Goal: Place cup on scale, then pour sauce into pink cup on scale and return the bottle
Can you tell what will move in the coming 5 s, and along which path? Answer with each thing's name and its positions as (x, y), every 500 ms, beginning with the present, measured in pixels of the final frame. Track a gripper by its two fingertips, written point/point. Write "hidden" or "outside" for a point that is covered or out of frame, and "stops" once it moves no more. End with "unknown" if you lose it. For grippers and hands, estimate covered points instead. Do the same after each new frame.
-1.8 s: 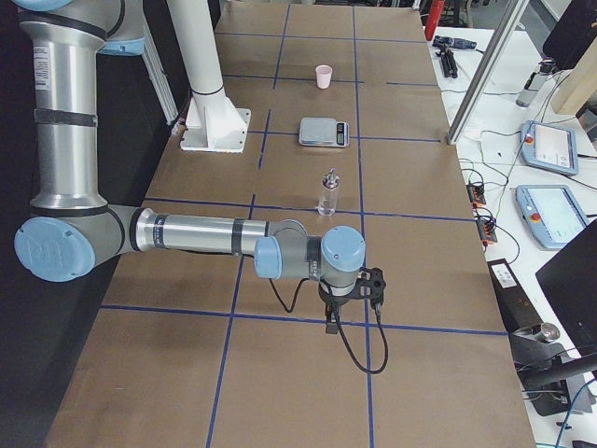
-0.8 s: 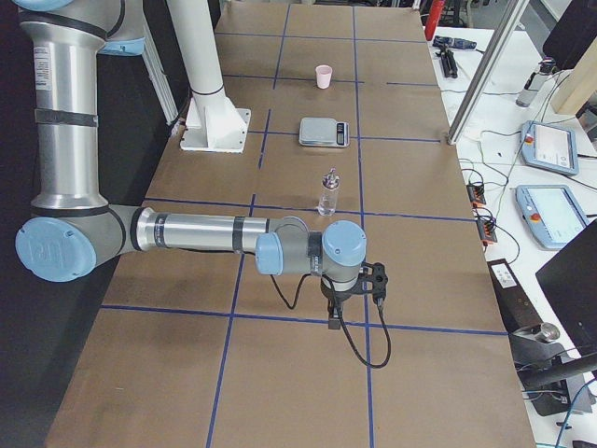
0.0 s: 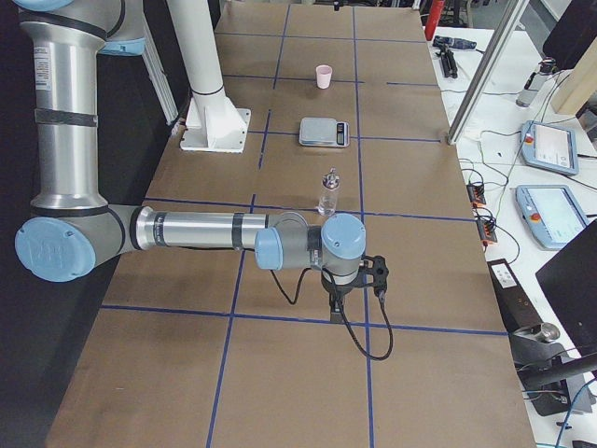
pink cup: (324, 77) (324, 77) (324, 77) (324, 77) (324, 77) (322, 76) (320, 75) (323, 81) (322, 97) (322, 111) (323, 117)
robot's left gripper: (345, 11)/(341, 15) (337, 39)/(339, 45) (326, 58)/(330, 66) (324, 65)/(328, 73) (322, 69)/(325, 77) (322, 75)/(322, 77) (321, 74)/(321, 74) (324, 74)/(324, 75) (323, 92)/(323, 93) (320, 110)/(320, 111) (321, 117)/(321, 117)
robot's right gripper: (335, 283)/(335, 316) (337, 281)/(337, 314) (341, 272)/(343, 304) (343, 269)/(345, 301) (343, 265)/(345, 297) (343, 262)/(346, 294) (343, 256)/(346, 288) (342, 251)/(345, 283) (340, 250)/(343, 282) (340, 247)/(344, 280) (341, 245)/(344, 277)

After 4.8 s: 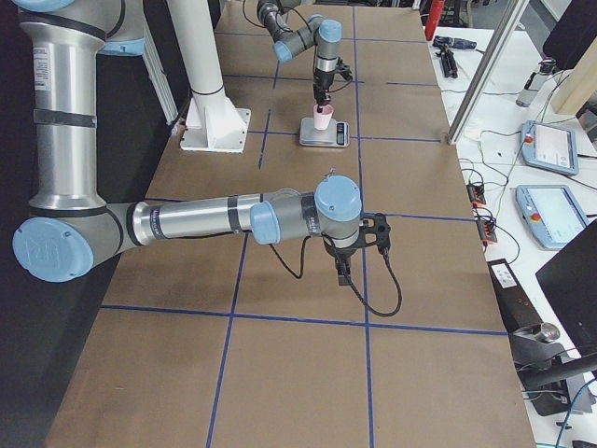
robot's left gripper: (320, 115)/(321, 115) (319, 115)/(322, 120) (319, 105)/(326, 115) (320, 91)/(326, 100) (325, 69)/(329, 76) (330, 53)/(332, 60) (336, 41)/(335, 50) (342, 28)/(338, 38) (348, 16)/(342, 26) (352, 10)/(346, 21) (352, 8)/(347, 20)
robot's right gripper: (341, 246)/(344, 278) (342, 238)/(344, 270) (324, 193)/(322, 223) (302, 155)/(298, 182) (296, 153)/(290, 177) (290, 162)/(286, 183) (295, 176)/(293, 197) (301, 184)/(302, 203) (308, 186)/(309, 205) (317, 189)/(319, 207) (324, 191)/(327, 209)

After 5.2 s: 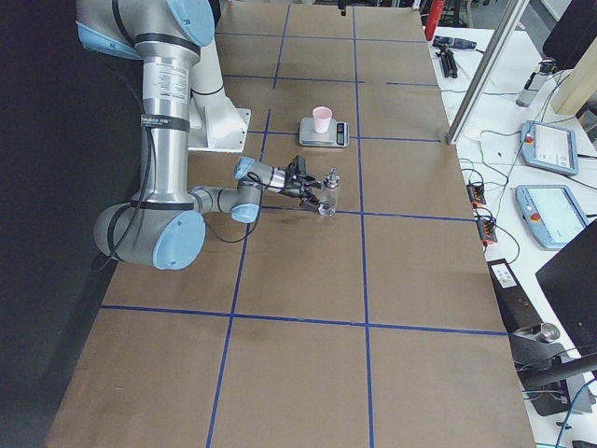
clear glass sauce bottle with metal spout: (328, 194) (329, 194) (333, 190) (340, 185) (346, 171) (352, 155) (359, 139) (352, 132) (344, 125) (339, 123) (336, 125)
robot's left gripper: (353, 8)/(347, 19) (354, 8)/(348, 19) (354, 7)/(348, 19) (354, 7)/(348, 19) (355, 2)/(349, 13) outside outside stops
robot's right gripper: (326, 190)/(329, 207) (329, 189)/(332, 207) (332, 190)/(334, 207) (342, 185)/(345, 197) (349, 173)/(353, 184) (353, 162)/(359, 170) (362, 141)/(367, 145) (354, 134)/(359, 132) (347, 129)/(351, 124) (341, 129)/(345, 121) (341, 132)/(343, 122)

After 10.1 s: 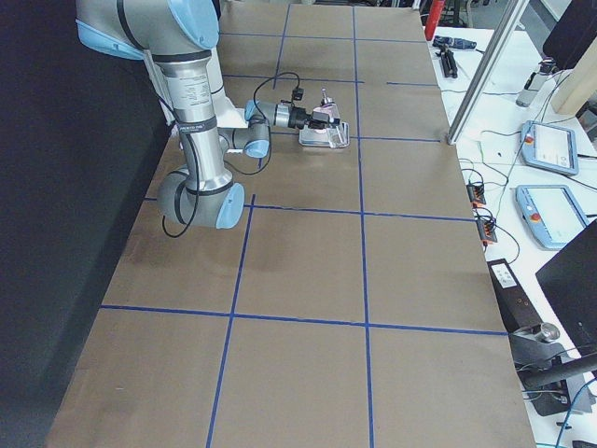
clear glass sauce bottle with metal spout: (331, 122) (343, 140) (353, 157) (349, 174) (344, 185) (338, 189) (333, 192) (332, 193) stops
robot's right gripper: (337, 127)/(340, 123) (345, 132)/(348, 136) (358, 158)/(361, 166) (356, 172)/(356, 184) (348, 189)/(348, 201) (345, 192)/(344, 204) (339, 190)/(339, 203) (337, 190)/(337, 202) (336, 190)/(336, 202) (335, 189)/(335, 203) (329, 187)/(329, 204)

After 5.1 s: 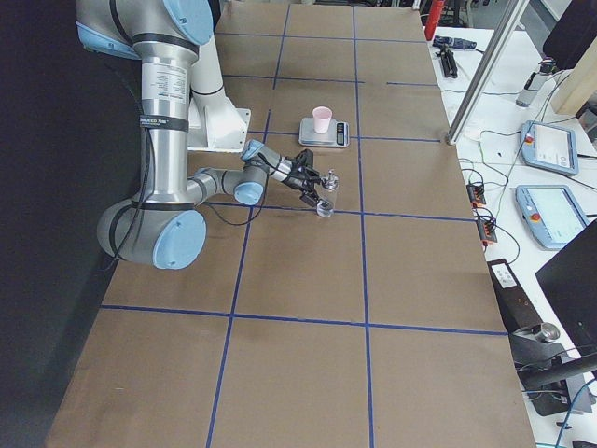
robot's right gripper: (327, 188)/(327, 205) (310, 193)/(310, 211) (298, 182)/(298, 198) (297, 160)/(296, 174) (316, 146)/(319, 158) (340, 166)/(350, 181) (347, 211)/(362, 237) (338, 241)/(350, 269) (331, 265)/(339, 295) (328, 278)/(332, 311) (331, 299)/(336, 333)

